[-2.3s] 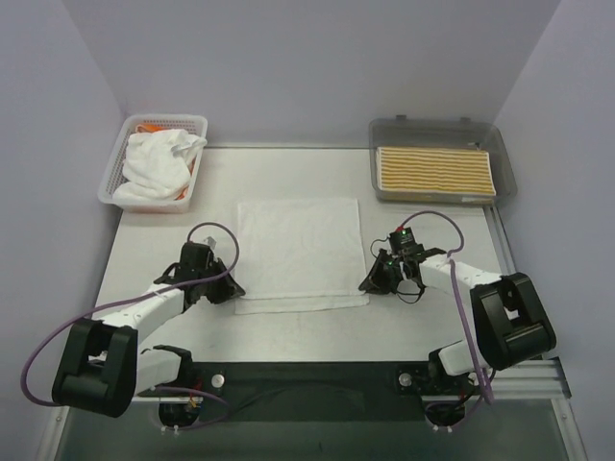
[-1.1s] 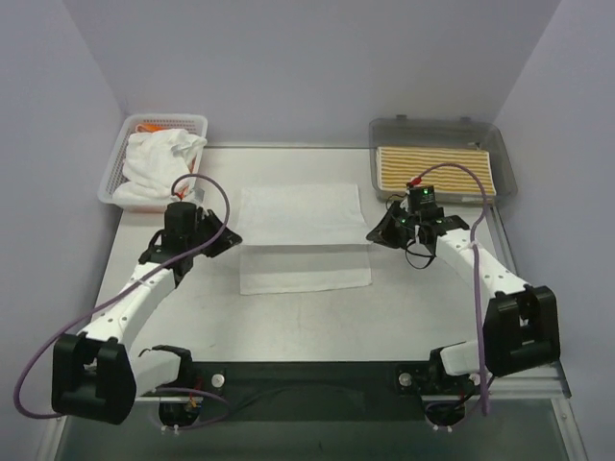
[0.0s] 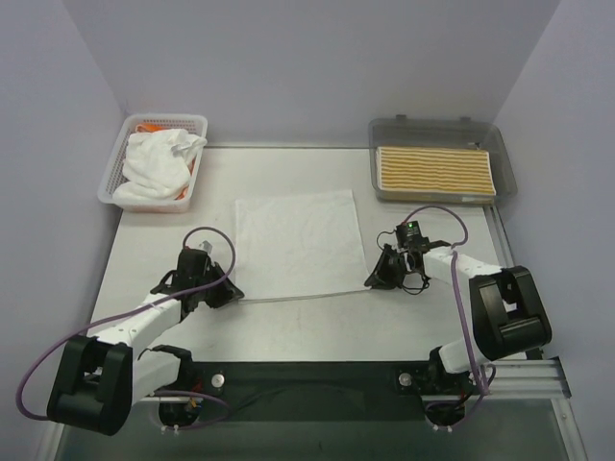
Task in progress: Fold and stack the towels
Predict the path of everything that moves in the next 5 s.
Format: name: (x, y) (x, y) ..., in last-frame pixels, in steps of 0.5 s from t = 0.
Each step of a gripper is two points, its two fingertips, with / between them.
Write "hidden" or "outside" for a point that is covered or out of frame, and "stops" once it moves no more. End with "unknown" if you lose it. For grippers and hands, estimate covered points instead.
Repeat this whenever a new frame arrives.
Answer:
white towel: (300, 248) (299, 249) (299, 249) (305, 255) (311, 262) (315, 266) (313, 277) (312, 280) stops
robot's left gripper: (240, 295)/(242, 294) (221, 292)/(241, 281) (237, 290)/(247, 285) (237, 302)/(246, 297) (246, 265)/(257, 258) (257, 263)/(268, 256) (246, 304)/(256, 295) (255, 246)/(266, 239) (265, 220)/(272, 214) (260, 231)/(265, 227) (256, 233)/(261, 229)
robot's right gripper: (367, 285)/(368, 286) (366, 277)/(379, 282) (358, 281)/(360, 282) (367, 296)/(369, 298) (363, 244)/(369, 246) (354, 268)/(361, 270) (354, 285)/(360, 288) (336, 222)/(345, 225) (324, 212)/(332, 217) (341, 213)/(349, 218) (352, 216)/(359, 221)

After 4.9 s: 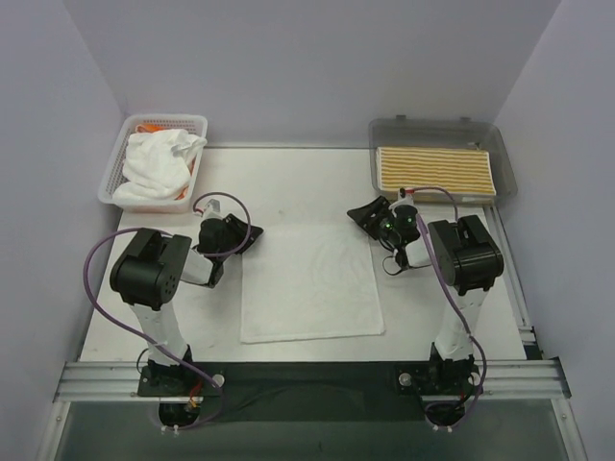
white towel: (310, 283) (312, 286) (312, 286) (312, 286) (312, 286) (312, 286) (312, 286) (312, 285) (309, 273) (306, 255) (306, 265)
robot's left gripper: (256, 233)/(261, 229) (255, 234)/(262, 228) (243, 206)/(257, 201) (243, 223)/(259, 222) (249, 230)/(261, 230) (250, 230)/(261, 229) (255, 231)/(258, 231) (254, 231)/(255, 231) (244, 211)/(245, 211) (239, 205)/(240, 204) (242, 239)/(243, 239)
robot's right gripper: (351, 216)/(358, 221) (362, 220)/(370, 226) (369, 217)/(382, 222) (371, 233)/(381, 235) (370, 233)/(380, 236) (364, 228)/(373, 230) (368, 227)/(371, 229) (371, 227)/(371, 227) (366, 204)/(366, 204) (365, 191)/(365, 191) (372, 229)/(372, 229)

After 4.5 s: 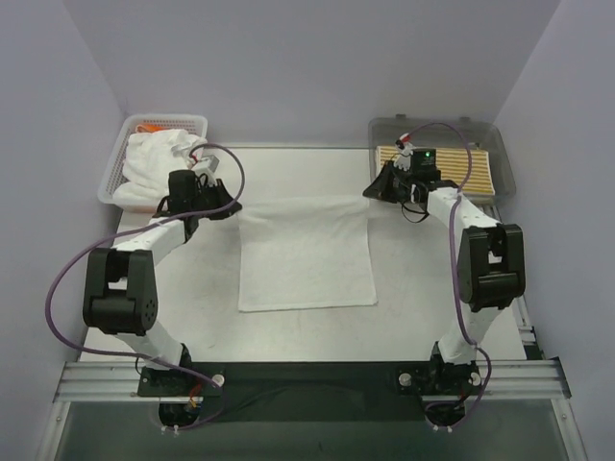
white towel: (306, 254) (306, 266) (306, 278) stops
robot's left gripper: (238, 206)/(240, 205) (242, 242)/(243, 242) (241, 280)/(242, 280) (243, 292)/(245, 291) (243, 256)/(244, 255) (237, 252)/(239, 251) (240, 283)/(242, 282) (227, 270)/(248, 264) (245, 277)/(259, 273) (237, 295)/(252, 290) (231, 294)/(250, 284)
robot's right gripper: (366, 193)/(366, 193) (372, 231)/(372, 231) (372, 259)/(372, 259) (368, 281)/(368, 281) (372, 255)/(372, 255) (371, 256)/(371, 256) (367, 278)/(370, 280) (362, 259)/(374, 262) (352, 267)/(359, 268) (359, 282)/(365, 283) (360, 280)/(374, 287)

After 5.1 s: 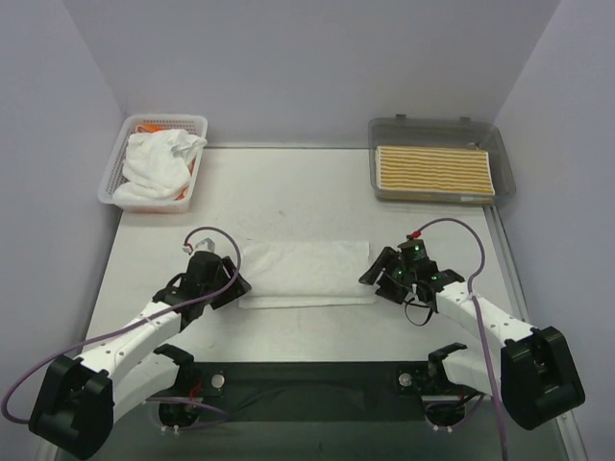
white towel: (306, 274) (306, 274) (306, 274) (306, 274) (306, 274) (307, 274) (309, 278) (310, 281) (310, 281) (310, 286) (310, 288)
robot's left gripper: (232, 295)/(250, 285) (236, 295)/(246, 289) (236, 296)/(246, 291) (240, 294)/(243, 292) (240, 286)/(243, 285) (242, 275)/(244, 274) (243, 303)/(245, 302) (245, 305)/(247, 304) (245, 295)/(247, 294) (242, 309)/(249, 305) (240, 269)/(258, 262)
robot's right gripper: (361, 281)/(374, 290) (362, 281)/(373, 289) (366, 284)/(374, 290) (369, 287)/(370, 287) (370, 279)/(370, 280) (374, 270)/(374, 270) (374, 290)/(374, 290) (376, 297)/(377, 297) (376, 286)/(377, 286) (376, 305)/(380, 308) (365, 252)/(375, 257)

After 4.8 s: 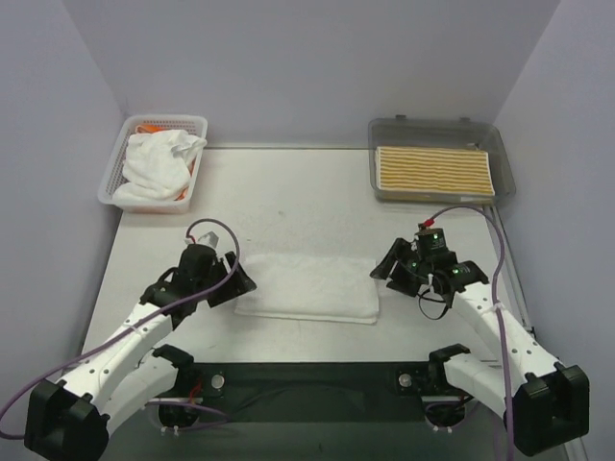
robot's left gripper: (234, 294)/(255, 284) (262, 255)/(272, 251) (260, 263)/(264, 260) (259, 245)/(269, 240) (261, 300)/(264, 298) (248, 299)/(249, 298) (248, 300)/(249, 299) (244, 299)/(245, 298) (241, 298)/(242, 298) (238, 259)/(256, 251) (264, 284)/(284, 286)
robot's right gripper: (371, 275)/(383, 281) (346, 248)/(353, 253) (362, 255)/(366, 260) (351, 234)/(357, 237) (304, 295)/(308, 298) (318, 288)/(321, 291) (361, 311)/(364, 315) (370, 289)/(373, 292) (374, 291)/(376, 294) (392, 257)/(402, 262) (392, 279)/(408, 284)

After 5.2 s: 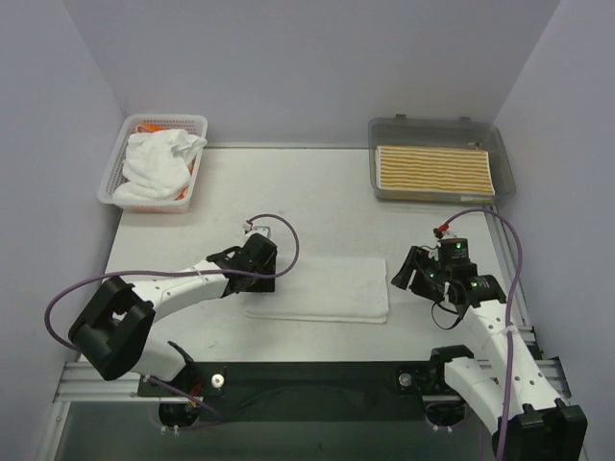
white towel: (318, 289) (311, 288) (311, 288) (311, 288) (311, 288) (311, 288) (308, 287) (306, 286) (306, 286) (314, 270) (330, 222)
robot's left gripper: (251, 283)/(271, 284) (233, 272)/(258, 274) (332, 275)/(357, 295) (371, 286)/(391, 307) (368, 301)/(384, 318) (365, 306)/(369, 309) (356, 303)/(360, 307) (356, 293)/(360, 296) (357, 293)/(362, 295) (333, 274)/(361, 287) (215, 235)/(246, 231)
robot's right gripper: (392, 280)/(409, 284) (393, 279)/(413, 285) (411, 277)/(439, 291) (416, 278)/(444, 295) (417, 281)/(444, 298) (397, 280)/(422, 296) (369, 276)/(384, 294) (353, 274)/(366, 292) (346, 283)/(351, 289) (355, 255)/(356, 255) (364, 172)/(365, 173)

